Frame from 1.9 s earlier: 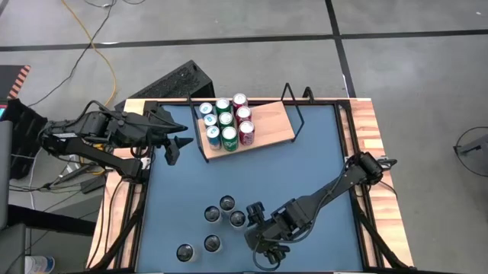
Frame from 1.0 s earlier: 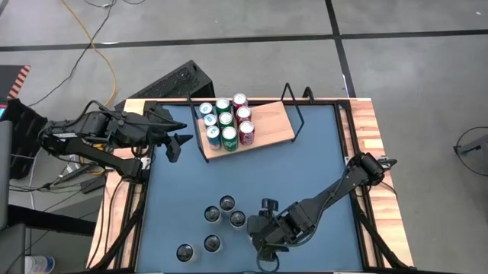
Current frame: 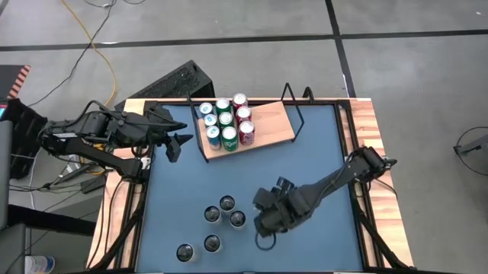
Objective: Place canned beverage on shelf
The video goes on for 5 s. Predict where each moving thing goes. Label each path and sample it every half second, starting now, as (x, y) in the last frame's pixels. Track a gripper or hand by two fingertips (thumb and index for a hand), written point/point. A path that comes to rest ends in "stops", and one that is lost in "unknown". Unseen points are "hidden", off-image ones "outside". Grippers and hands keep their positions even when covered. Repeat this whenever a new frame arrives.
silver can with black lid: hidden hidden hidden hidden (260, 95) (260, 96) (260, 97) (259, 100) (258, 104) stops
human hand: outside outside outside outside (297, 272)/(299, 253) (296, 271)/(297, 252) (295, 271)/(294, 252) (293, 272)/(292, 254) (291, 272)/(290, 254) stops
robot's left gripper: (188, 126)/(193, 135) (187, 125)/(193, 134) (187, 125)/(193, 134) (185, 120)/(192, 128) (183, 115)/(191, 123) stops
robot's right gripper: (262, 207)/(268, 196) (267, 152)/(273, 141) (266, 99)/(272, 90) (261, 91)/(264, 81) (261, 90)/(263, 81) (261, 89)/(263, 80) (260, 96)/(262, 86) (260, 100)/(261, 90) (259, 104)/(259, 95) stops

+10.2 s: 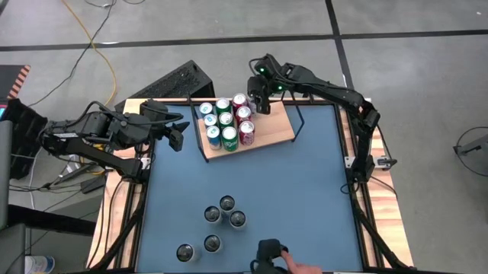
robot's left gripper: (182, 114)/(190, 122) (182, 114)/(190, 122) (182, 116)/(190, 124) (190, 129)/(195, 139) stops
robot's right gripper: (251, 101)/(252, 88) (255, 96)/(255, 83) (256, 94)/(256, 80) (264, 143)/(261, 126) (242, 183)/(241, 166) (239, 225)/(232, 210) (228, 232)/(221, 217) (241, 229)/(235, 214) (243, 233)/(238, 218) (242, 233)/(238, 217) (237, 230)/(234, 214)

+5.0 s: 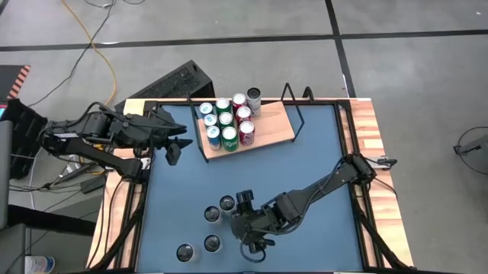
silver can with black lid: hidden hidden hidden hidden hidden hidden hidden hidden hidden (274, 134) (276, 99)
robot's right gripper: (237, 230)/(234, 214) (237, 228)/(234, 212) (238, 227)/(236, 211) (239, 228)/(236, 212) (240, 231)/(236, 211) (240, 230)/(236, 208) (237, 231)/(234, 209) (237, 229)/(234, 210) (241, 225)/(239, 212) (265, 180)/(263, 167) (277, 99)/(279, 86)

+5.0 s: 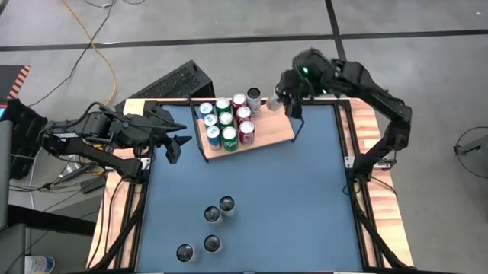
human hand: outside (319, 266)/(314, 246) (326, 263)/(329, 246) (322, 263)/(327, 246) (320, 263)/(325, 246) (319, 263)/(323, 246) (319, 264)/(323, 246) (319, 263)/(323, 246) outside outside outside
robot's left gripper: (187, 127)/(192, 137) (184, 119)/(191, 128) (181, 112)/(189, 121) (180, 111)/(189, 119) (180, 111)/(189, 119) (180, 112)/(189, 119) (180, 112)/(189, 119) (180, 112)/(189, 119) (181, 112)/(189, 119) (183, 115)/(190, 124) (188, 125)/(192, 136)
robot's right gripper: (277, 99)/(279, 86) (273, 87)/(273, 76) (277, 88)/(277, 78) (275, 95)/(275, 85) (274, 97)/(273, 87) (274, 98)/(273, 88) (274, 101)/(273, 91) (275, 99)/(274, 87) (273, 95)/(272, 80) (263, 116)/(259, 98) (243, 184)/(230, 167)

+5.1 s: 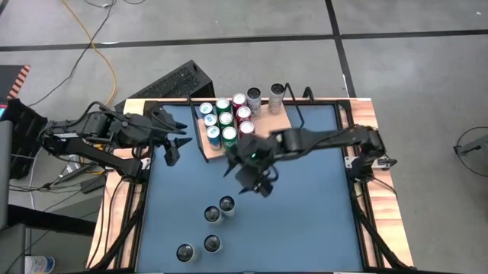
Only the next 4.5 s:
silver can with black lid: (227, 206) (227, 206) (227, 206) (227, 206) (228, 207) (232, 188) (242, 163) (253, 138) (263, 112) (264, 112)
robot's left gripper: (188, 126)/(192, 138) (188, 128)/(192, 139) (187, 129)/(191, 140) (186, 129)/(190, 140) (185, 129)/(189, 140) (185, 128)/(189, 139) (185, 126)/(190, 137) (184, 119)/(190, 129) (182, 113)/(190, 123) (181, 112)/(189, 121)
robot's right gripper: (239, 192)/(225, 176) (232, 218)/(215, 206) (231, 214)/(215, 203) (230, 213)/(215, 202) (229, 210)/(218, 202) (228, 195)/(222, 185) (246, 144)/(244, 131) (266, 104)/(267, 93) (262, 106)/(263, 95) (259, 109)/(260, 99)

